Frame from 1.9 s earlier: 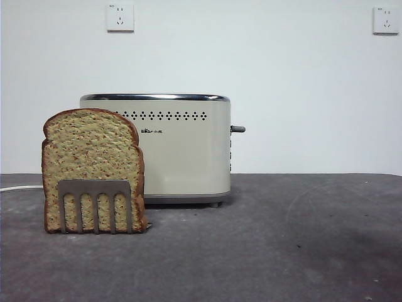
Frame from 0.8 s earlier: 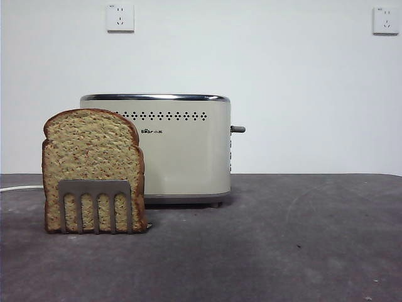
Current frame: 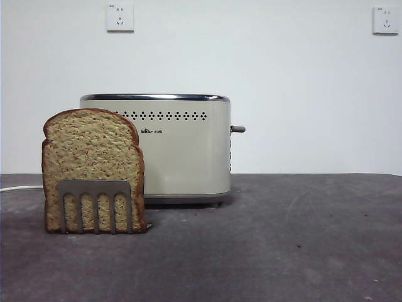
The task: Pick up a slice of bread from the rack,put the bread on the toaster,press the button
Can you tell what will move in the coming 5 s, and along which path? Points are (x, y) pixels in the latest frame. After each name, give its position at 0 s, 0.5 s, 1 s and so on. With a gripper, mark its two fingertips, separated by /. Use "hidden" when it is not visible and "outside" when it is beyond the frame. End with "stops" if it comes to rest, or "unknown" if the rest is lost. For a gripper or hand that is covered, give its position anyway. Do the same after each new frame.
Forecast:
slice of bread: (94, 171) (94, 171) (94, 171) (92, 172) (108, 99) (145, 17) (150, 61) (156, 88) (160, 104) stops
left gripper: outside (84, 64)/(88, 62) (84, 119)/(100, 112) (90, 129)/(97, 126) (99, 72)/(102, 69) outside (146, 33)/(148, 32) (151, 61)/(152, 59) (150, 59)/(152, 57) outside outside
right gripper: outside outside outside outside outside outside outside outside (341, 27)/(338, 22) (281, 56)/(280, 53) (241, 90)/(241, 87)

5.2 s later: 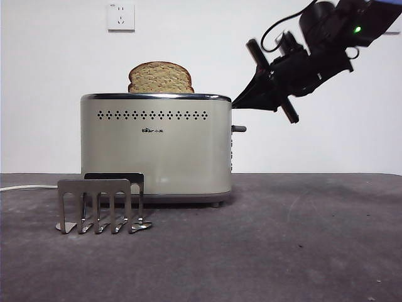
slice of bread: (160, 104) (160, 114) (160, 131) (160, 131) (159, 129) (158, 105) stops
gray toaster lever: (238, 129) (239, 137) (238, 154) (238, 157) (238, 154) (238, 129) stops
right gripper: (231, 107)/(231, 104) (232, 132)/(232, 129) (237, 149)/(236, 147) (237, 152)/(236, 150) (239, 144)/(238, 142) (262, 59)/(261, 57) outside outside outside outside outside

